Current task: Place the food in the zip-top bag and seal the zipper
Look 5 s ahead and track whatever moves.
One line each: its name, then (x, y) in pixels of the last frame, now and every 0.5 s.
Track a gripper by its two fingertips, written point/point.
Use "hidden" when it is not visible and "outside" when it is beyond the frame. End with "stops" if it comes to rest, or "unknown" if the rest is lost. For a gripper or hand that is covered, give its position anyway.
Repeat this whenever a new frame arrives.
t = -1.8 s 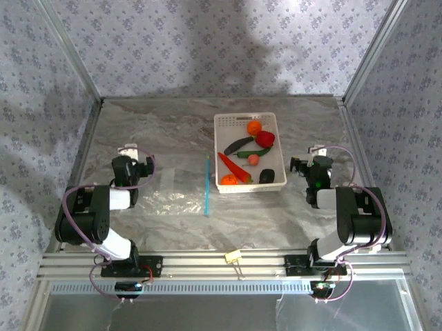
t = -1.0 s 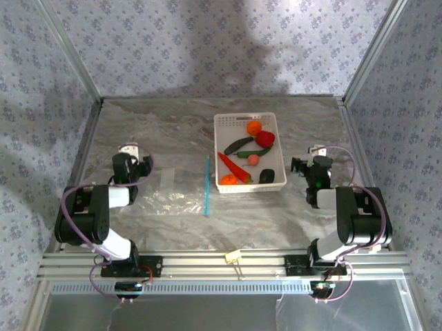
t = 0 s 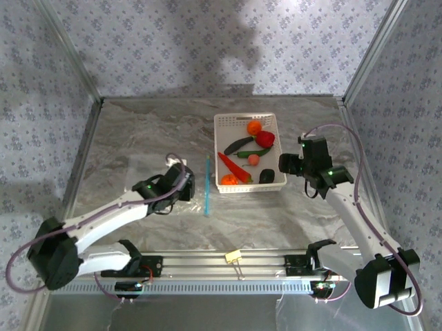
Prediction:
clear zip-top bag with blue zipper: (168, 185) (168, 185) (168, 185) (167, 184) (165, 183) (164, 181) (164, 181) (164, 181) (162, 181) (157, 181) (157, 181)
robot's left gripper: (175, 184)/(189, 185) (192, 186)/(206, 187) (197, 190)/(211, 191) (202, 190)/(210, 192) (203, 191)/(205, 192) (199, 180)/(200, 180) (198, 184)/(207, 185) (198, 184)/(206, 186) (199, 183)/(202, 184) (196, 184)/(196, 184) (192, 178)/(199, 179)
robot's right gripper: (284, 160)/(305, 162) (283, 164)/(304, 165) (282, 164)/(304, 165) (282, 164)/(303, 166) (281, 164)/(302, 165) (279, 164)/(298, 166) (275, 163)/(295, 164) stops

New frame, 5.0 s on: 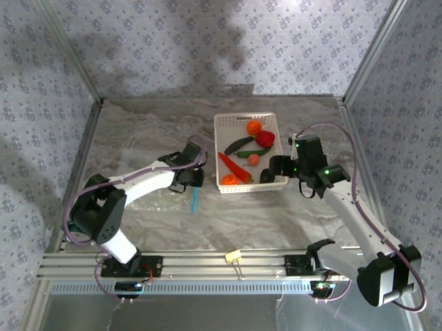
clear zip-top bag with blue zipper: (157, 181) (157, 181) (157, 180) (158, 177) (164, 168) (175, 162) (180, 159) (181, 158) stops
robot's left gripper: (192, 178)/(199, 179) (193, 176)/(200, 178) (194, 177)/(197, 177) (195, 172)/(195, 172) (194, 155)/(194, 155) (203, 151)/(203, 151) (206, 147)/(206, 147) (201, 150)/(202, 150) (196, 152)/(200, 152) (192, 157)/(193, 157) (176, 139)/(177, 139)
robot's right gripper: (273, 163)/(293, 164) (273, 164)/(293, 164) (274, 165)/(293, 166) (275, 165)/(291, 166) (238, 169)/(248, 167) (208, 165)/(218, 163) (208, 163)/(214, 162) (213, 161)/(213, 161) (206, 160)/(206, 160) (208, 158)/(208, 158) (218, 154)/(218, 154)

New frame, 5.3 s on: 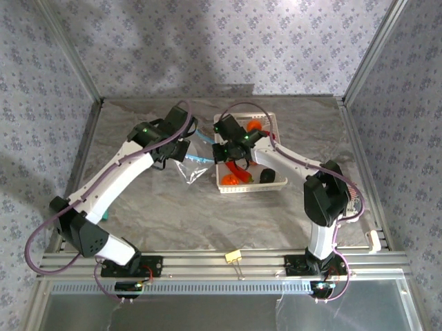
small pink peach: (253, 159) (253, 159) (253, 159) (253, 159) (253, 159) (253, 159) (253, 157) hidden hidden hidden (203, 157)
robot's left gripper: (173, 146)/(173, 146) (190, 147)/(191, 147) (199, 138)/(199, 138) (199, 137)/(199, 137) (199, 138)/(199, 139) (199, 139)/(199, 139) (198, 139)/(199, 139) (200, 139)/(201, 139) (204, 139)/(204, 139) (201, 137)/(202, 137) (200, 138)/(200, 138)
robot's right gripper: (219, 155)/(219, 155) (214, 154)/(216, 154) (215, 150)/(229, 148) (244, 155)/(260, 154) (251, 163)/(266, 162) (249, 159)/(262, 159) (250, 157)/(258, 157) (233, 140)/(241, 139) (213, 156)/(220, 153) (207, 151)/(216, 147) (209, 148)/(223, 143)

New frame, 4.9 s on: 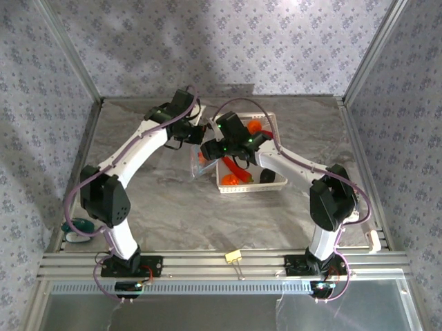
small pink peach: (203, 157) (202, 157) (201, 161) (201, 164) (201, 164) (201, 165) (203, 163) (204, 162) (203, 163) (191, 158) (184, 156)
dark avocado: (267, 177) (267, 177) (267, 177) (267, 177) (264, 176) (258, 173) (230, 161) (208, 152) (204, 153) (199, 158) (195, 163)
robot's right gripper: (205, 149)/(219, 144) (242, 138)/(259, 137) (254, 159)/(272, 158) (257, 172)/(275, 172) (256, 177)/(272, 177) (257, 170)/(269, 170) (223, 148)/(234, 145) (203, 151)/(214, 146) (201, 153)/(213, 148) (200, 151)/(214, 145) (225, 145)/(241, 140)

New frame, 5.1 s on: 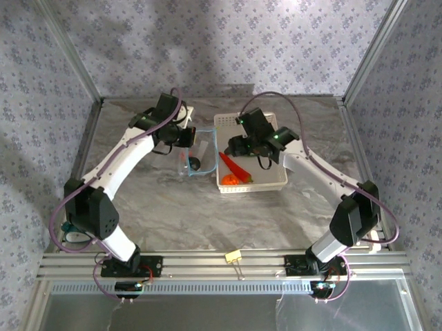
small pink peach: (183, 157) (191, 154) stops
small orange pumpkin: (230, 181) (230, 181) (230, 181) (230, 181) (230, 181) (232, 177) (235, 164) (227, 155) (203, 158) (202, 162) (201, 166)
robot's right gripper: (234, 146)/(250, 142) (233, 171)/(240, 168) (229, 179)/(237, 175) (227, 178)/(233, 175) (229, 175)/(230, 175) (232, 172)/(232, 172) (239, 158)/(239, 157) (230, 148)/(230, 148) (206, 151)/(206, 151) (201, 150)/(204, 149) (213, 150)/(218, 148)

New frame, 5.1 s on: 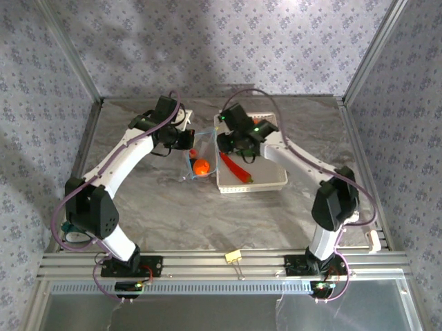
long red chili pepper: (236, 170) (236, 170) (237, 168) (237, 167) (238, 166) (237, 149) (235, 137) (216, 167) (209, 166) (205, 155) (202, 151)
robot's right gripper: (222, 144)/(229, 142) (241, 166)/(253, 161) (237, 175)/(250, 170) (237, 180)/(250, 175) (241, 178)/(248, 175) (240, 160)/(248, 157) (234, 156)/(242, 154) (221, 187)/(228, 185) (209, 179)/(216, 178) (206, 167)/(214, 167) (204, 161)/(216, 161)

